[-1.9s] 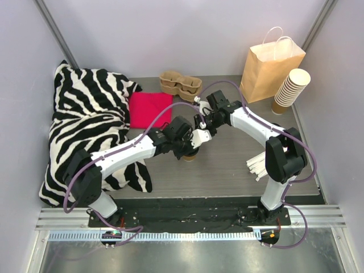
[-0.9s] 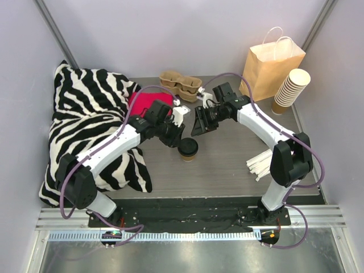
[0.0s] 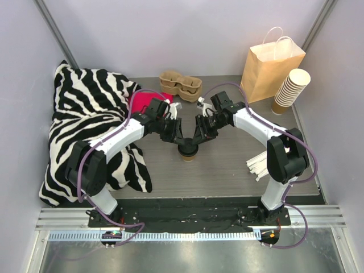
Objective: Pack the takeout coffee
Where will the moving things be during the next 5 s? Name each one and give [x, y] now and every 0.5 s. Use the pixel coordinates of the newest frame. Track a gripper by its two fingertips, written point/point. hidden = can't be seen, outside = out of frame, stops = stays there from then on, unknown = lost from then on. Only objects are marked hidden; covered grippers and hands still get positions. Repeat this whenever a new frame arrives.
robot's left gripper: [180, 143]/[184, 143] [180, 144]/[185, 144] [180, 144]/[185, 144] [181, 140]/[185, 140] [177, 136]/[183, 136] [174, 148]/[183, 146] [180, 139]/[188, 135] [174, 129]/[181, 127] [174, 141]/[180, 147] [179, 146]/[183, 151] [186, 147]/[187, 152]
robot's right gripper: [193, 144]/[197, 143] [193, 144]/[197, 144] [192, 144]/[197, 145] [190, 144]/[197, 145] [195, 141]/[202, 141] [190, 134]/[199, 136] [190, 143]/[200, 146] [193, 144]/[200, 147] [194, 136]/[200, 135] [191, 140]/[196, 139] [192, 141]/[195, 140]

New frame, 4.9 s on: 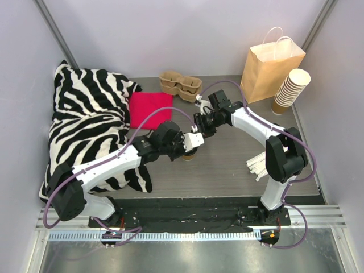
brown coffee cup with black lid: [188, 149] hidden hidden [187, 148] [186, 145] [184, 135] [181, 120] [179, 113] stops
robot's left gripper: [184, 148]/[185, 152] [188, 149]/[188, 152] [185, 145]/[187, 156] [169, 142]/[181, 153] [171, 154]/[181, 159] [170, 140]/[179, 143] [167, 122]/[176, 125] [164, 119]/[176, 123] [153, 119]/[169, 128] [154, 135]/[167, 145] [150, 132]/[165, 138]
robot's right gripper: [192, 141]/[195, 140] [192, 141]/[195, 140] [186, 135]/[194, 134] [191, 138]/[200, 136] [191, 152]/[198, 151] [187, 141]/[194, 140] [181, 121]/[188, 121] [185, 113]/[194, 113] [223, 108]/[237, 102] [249, 141]/[267, 138] [239, 116]/[254, 111]

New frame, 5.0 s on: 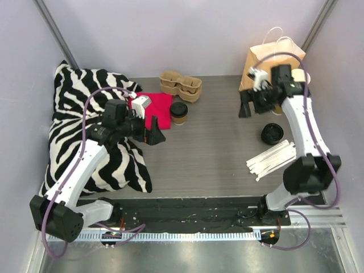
cardboard two-cup carrier: [181, 84] [181, 84] [181, 84] [181, 82] [175, 79] [165, 82] [170, 88] [176, 95] [173, 97] [170, 99] [170, 101]
robot's left gripper: [150, 132]/[165, 138] [144, 122]/[157, 122] [145, 123]/[158, 123] [141, 121]/[155, 120] [121, 91]/[137, 88] [107, 81]/[124, 79] [123, 90]/[133, 87] [134, 90]/[140, 87] [142, 96]/[147, 93] [145, 95]/[148, 93] [146, 95]/[146, 95]
robot's right gripper: [239, 116]/[254, 111] [191, 85]/[203, 75] [187, 88]/[196, 79] [190, 88]/[190, 87] [189, 78]/[189, 78] [184, 104]/[185, 104] [192, 106]/[192, 105] [190, 110]/[190, 110] [187, 112]/[187, 112] [185, 114]/[185, 113] [183, 124]/[190, 106]

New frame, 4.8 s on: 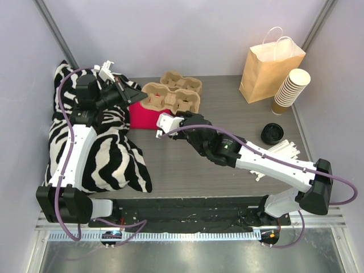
cardboard two-cup carrier: [169, 100] [171, 103] [170, 107] [169, 110] [169, 112] [168, 109] [163, 107] [156, 112] [154, 123] [154, 138] [154, 146]
brown paper bag with handles: [271, 70] [271, 70] [271, 70] [271, 70] [270, 70] [250, 86] [220, 121] [215, 140] [220, 142] stops
robot's left gripper: [146, 94]/[146, 94] [147, 97]/[147, 97] [147, 100]/[147, 100] [146, 102]/[146, 102] [146, 104]/[146, 104] [145, 102]/[145, 102] [141, 97]/[141, 97] [134, 104]/[134, 104] [139, 111]/[139, 111] [138, 124]/[139, 125] [139, 127]/[139, 127]
robot's right gripper: [183, 121]/[187, 111] [213, 83]/[229, 68] [247, 67]/[263, 60] [249, 65]/[262, 58] [254, 62]/[257, 61] [250, 68]/[250, 68] [221, 113]/[221, 113] [213, 144]/[216, 133] [201, 117]/[208, 96] [159, 130]/[164, 115] [155, 128]/[156, 125]

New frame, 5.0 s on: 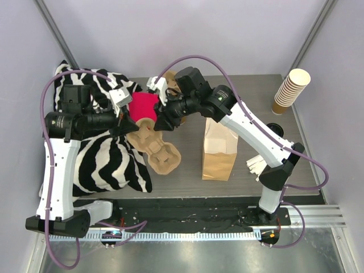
cardboard two-cup carrier: [154, 146] [155, 141] [155, 139] [156, 140] [160, 136] [160, 135] [161, 136] [171, 128] [170, 102] [170, 87] [177, 97]
brown paper bag with handles: [220, 142] [220, 142] [220, 142] [220, 142] [220, 142] [220, 142] [220, 141] [218, 139] [208, 131] [202, 125] [199, 124]
robot's left gripper: [139, 127]/[139, 127] [136, 119]/[140, 125] [137, 119]/[141, 124] [139, 120]/[141, 123] [141, 119]/[141, 119] [141, 119]/[142, 119] [141, 119]/[141, 119] [149, 108]/[149, 108] [138, 70]/[138, 70] [142, 78]/[143, 78] [153, 84]/[154, 84]
robot's right gripper: [154, 129]/[156, 125] [155, 125]/[155, 125] [156, 124]/[156, 124] [157, 124]/[157, 124] [165, 109]/[175, 96] [221, 87]/[234, 72] [222, 108]/[228, 97] [224, 103]/[225, 103] [218, 100]/[218, 100] [216, 96]/[216, 96] [212, 97]/[212, 97]

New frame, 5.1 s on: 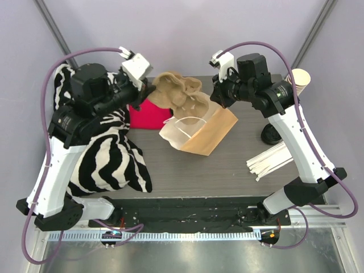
cardboard two-cup carrier: [178, 98] [184, 119] [188, 118] [190, 120] [194, 121] [198, 125] [196, 130] [194, 135] [191, 140] [185, 149] [182, 158]
brown paper bag with handles: [199, 124] [199, 126] [191, 133] [193, 136] [196, 138] [196, 138] [194, 142] [192, 151] [191, 156] [183, 163] [182, 164]
robot's left gripper: [156, 86]/[156, 87] [172, 105]/[172, 105] [176, 97]/[176, 97] [183, 109]/[183, 109] [189, 108]/[189, 108] [196, 115]/[196, 115] [195, 123]/[195, 123] [192, 126]/[192, 127] [188, 132]/[188, 132] [185, 137]/[185, 138] [186, 148]/[186, 148]
robot's right gripper: [212, 98]/[212, 98] [208, 102]/[208, 102] [207, 105]/[207, 105] [206, 106]/[206, 106] [203, 108]/[203, 108] [201, 111]/[201, 111] [199, 114]/[199, 114] [195, 121]/[195, 121] [191, 126]/[191, 126] [190, 129]/[190, 129] [190, 131]/[190, 131]

